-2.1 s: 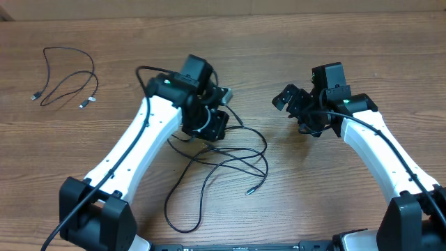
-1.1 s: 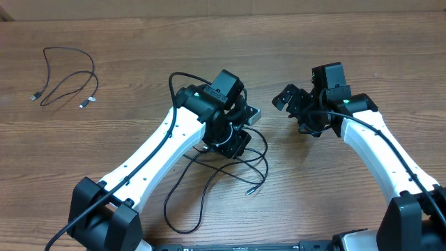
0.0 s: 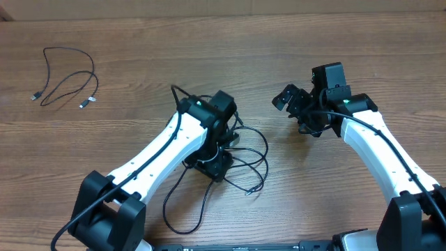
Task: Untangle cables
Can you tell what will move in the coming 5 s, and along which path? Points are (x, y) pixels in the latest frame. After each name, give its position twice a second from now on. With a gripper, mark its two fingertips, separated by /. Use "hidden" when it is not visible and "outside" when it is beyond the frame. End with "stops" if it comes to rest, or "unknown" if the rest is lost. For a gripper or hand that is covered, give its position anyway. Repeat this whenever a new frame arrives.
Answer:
long thick black cable: (215, 168) (215, 167) (217, 165) (239, 148) stops
thin black cable: (217, 146) (217, 147) (217, 146) (220, 135) stops
robot's left gripper: (204, 170)/(221, 180) (211, 177)/(218, 180) (217, 171)/(220, 173) (239, 139)/(239, 139) (247, 115)/(249, 116) (226, 109)/(232, 111) (220, 124)/(227, 126) (219, 129)/(228, 131) (219, 131)/(227, 133) (222, 131)/(222, 132) (214, 159)/(214, 159)

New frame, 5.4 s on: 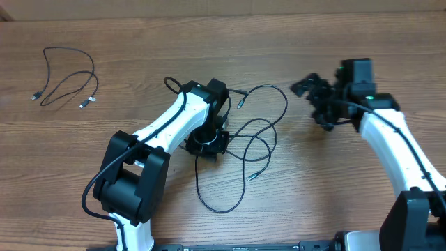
robot's left gripper: (215, 161)/(215, 161) (230, 148)/(233, 149) (224, 137)/(234, 139) (215, 138)/(240, 143) (220, 146)/(220, 146) (215, 118)/(217, 118) (159, 108)/(192, 101) (150, 107)/(183, 100) stops
robot's right gripper: (295, 90)/(314, 114) (329, 99)/(343, 128) (329, 99)/(344, 128) (329, 99)/(344, 128) (329, 99)/(344, 128) (329, 94)/(343, 123) (295, 115)/(304, 126) (249, 117)/(256, 121) (214, 127)/(223, 132) (209, 134)/(217, 139) (204, 137)/(213, 143)

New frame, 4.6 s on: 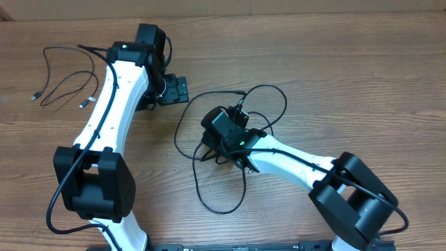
long thick black cable: (239, 146) (239, 146) (240, 146) (239, 144) (235, 133) (230, 113) (234, 94) (250, 88) (262, 82) (258, 91) (250, 123)
thin black cable: (220, 130) (221, 130) (221, 130) (219, 128) (216, 129) (212, 136) (215, 132) (224, 128) (227, 129) (230, 133) (232, 138)
robot's right gripper: (208, 134)/(217, 140) (204, 137)/(212, 142) (209, 140)/(210, 140) (205, 142)/(205, 142) (187, 124)/(187, 124) (185, 100)/(185, 100) (191, 75)/(191, 75) (231, 47)/(231, 47) (242, 18)/(242, 18) (222, 28)/(222, 28) (247, 81)/(247, 81)

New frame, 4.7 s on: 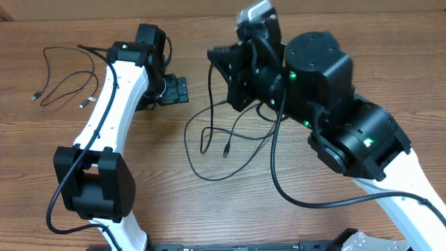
long thick black cable: (242, 109) (256, 132) (258, 139) (260, 143) (261, 143) (262, 142) (259, 141) stops
robot's right gripper: (216, 57)/(216, 57) (264, 83)/(264, 83) (254, 116)/(254, 116) (245, 135)/(245, 135) (256, 125)/(256, 125) (254, 124)/(273, 125) (246, 113)/(274, 110) (225, 122)/(240, 120) (225, 141)/(227, 141) (232, 152)/(244, 149) (232, 158)/(243, 157)

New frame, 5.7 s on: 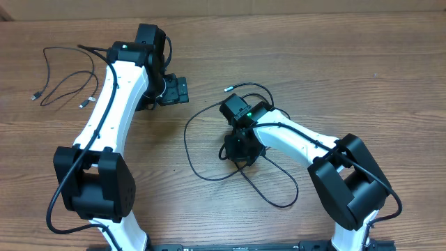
long thick black cable: (258, 143) (254, 145) (249, 139) (236, 125) (230, 110) (227, 107) (224, 120) (222, 128) stops
thin black cable: (234, 139) (234, 139) (234, 139) (224, 137) (219, 136) stops
robot's right gripper: (235, 159)/(241, 159) (236, 165)/(238, 165) (230, 151)/(230, 151) (212, 113)/(212, 113) (207, 81)/(207, 81) (227, 63)/(227, 63) (238, 53)/(238, 53) (266, 51)/(266, 51) (258, 74)/(269, 72) (262, 95)/(269, 95) (254, 109)/(262, 109)

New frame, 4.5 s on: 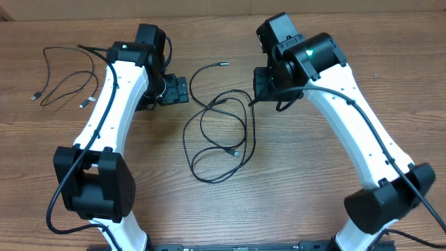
robot's right gripper: (262, 95)/(269, 95) (254, 109)/(262, 109) (248, 113)/(257, 113) (250, 111)/(259, 111) (254, 111)/(257, 111) (255, 92)/(255, 92) (234, 102)/(234, 102) (216, 105)/(216, 105) (218, 132)/(222, 132) (229, 142)/(236, 143) (228, 147)/(238, 148)

